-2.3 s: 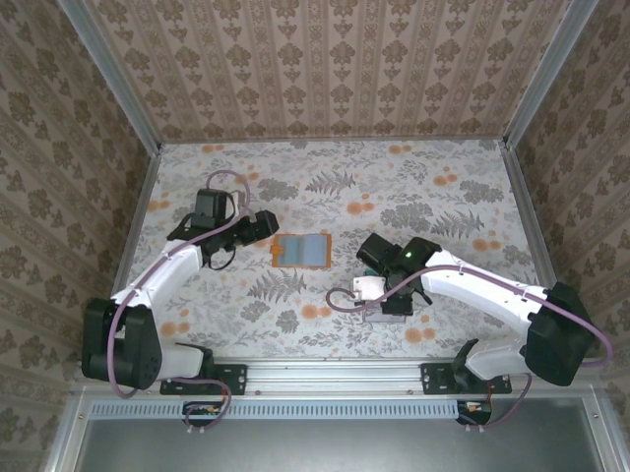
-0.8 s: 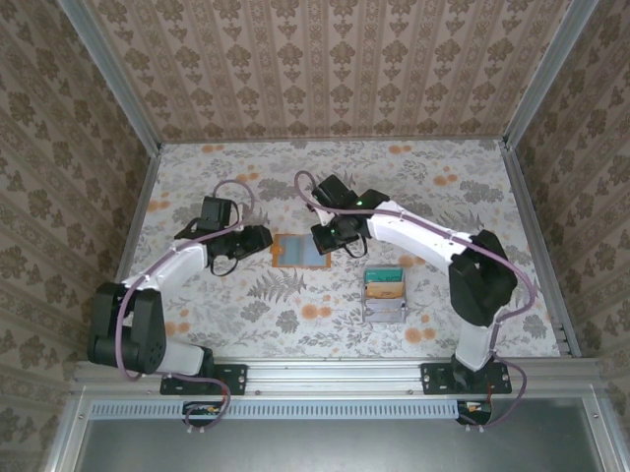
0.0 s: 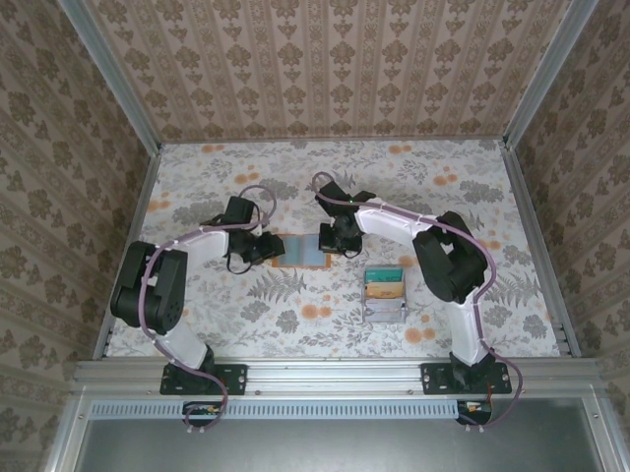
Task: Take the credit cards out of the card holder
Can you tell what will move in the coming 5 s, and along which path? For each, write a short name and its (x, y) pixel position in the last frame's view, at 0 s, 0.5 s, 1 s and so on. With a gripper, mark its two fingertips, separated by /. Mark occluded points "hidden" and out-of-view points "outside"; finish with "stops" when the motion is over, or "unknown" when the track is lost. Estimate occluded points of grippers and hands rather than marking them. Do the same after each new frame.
robot's left gripper: (275, 256)/(282, 253) (278, 258)/(286, 255) (287, 257)/(300, 252) (295, 249)/(308, 244) (307, 246)/(315, 243) (278, 247)/(279, 247) (279, 253)/(279, 253) (280, 253)/(280, 253) (283, 254)/(283, 254) (281, 254)/(282, 254) (279, 260)/(279, 260)
robot's right gripper: (329, 252)/(330, 252) (330, 255)/(330, 255) (330, 255)/(330, 255) (329, 254)/(330, 254) (332, 243)/(333, 243) (303, 237)/(307, 238) (298, 247)/(302, 249) stops

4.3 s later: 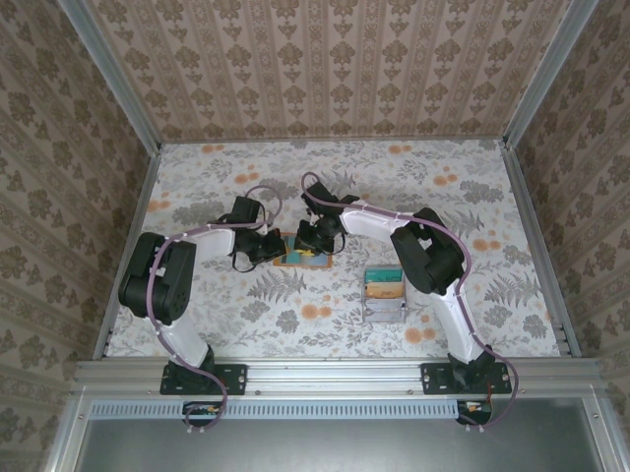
robot's left gripper: (284, 254)/(284, 254) (277, 254)/(278, 254) (279, 261)/(279, 260) (282, 260)/(282, 260) (280, 259)/(280, 259) (278, 259)/(281, 258) (279, 247)/(285, 245) (284, 238)/(289, 236) (283, 244)/(288, 242) stops

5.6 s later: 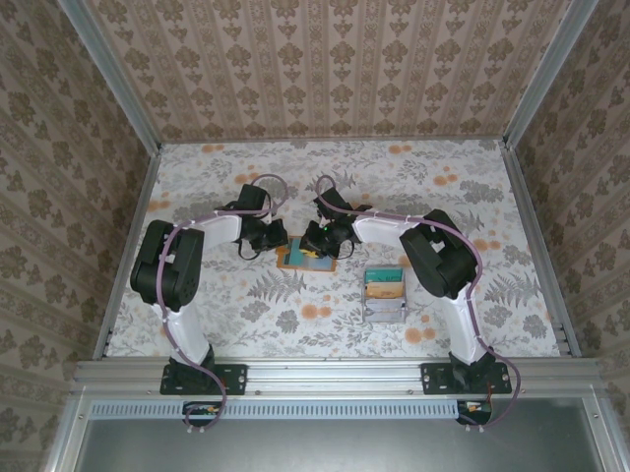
teal credit card: (295, 252) (296, 252) (296, 252) (297, 253) (302, 253) (304, 253) (305, 253) (307, 253) (309, 253) (307, 253) (319, 253)
robot's right gripper: (302, 250)/(306, 252) (301, 251)/(305, 253) (302, 252)/(302, 253) (308, 252)/(309, 252) (312, 251)/(313, 252) (312, 251)/(312, 252) (313, 252)/(314, 252) (318, 251)/(318, 252) (314, 249)/(319, 252) (313, 250)/(314, 251) (327, 250)/(328, 250)

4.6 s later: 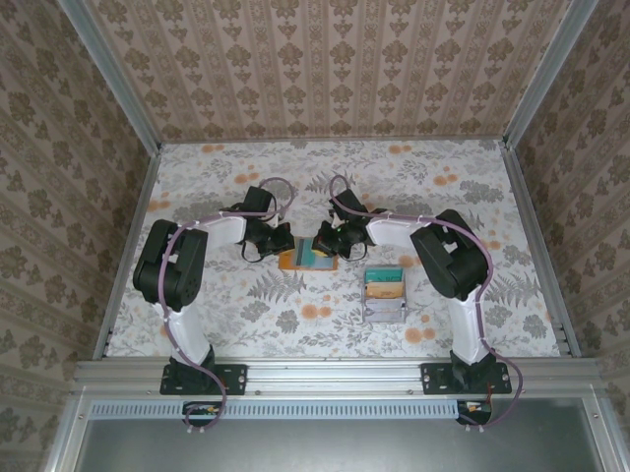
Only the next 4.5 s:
teal credit card: (306, 253) (322, 253) (344, 254) (366, 255) (380, 271) stops
robot's left gripper: (292, 249)/(292, 249) (291, 248)/(291, 248) (284, 245)/(287, 244) (257, 211)/(286, 203) (233, 207)/(265, 200) (227, 206)/(260, 198) (227, 206)/(259, 198) (217, 208)/(250, 200) (174, 239)/(209, 230) (180, 228)/(213, 222)
robot's right gripper: (314, 250)/(315, 250) (330, 249)/(331, 250) (343, 235)/(344, 235) (368, 244)/(369, 243) (381, 272)/(381, 272) (383, 273)/(383, 272) (380, 273)/(383, 259) (384, 240)/(404, 222) (417, 219)/(454, 218) (436, 215)/(471, 220)

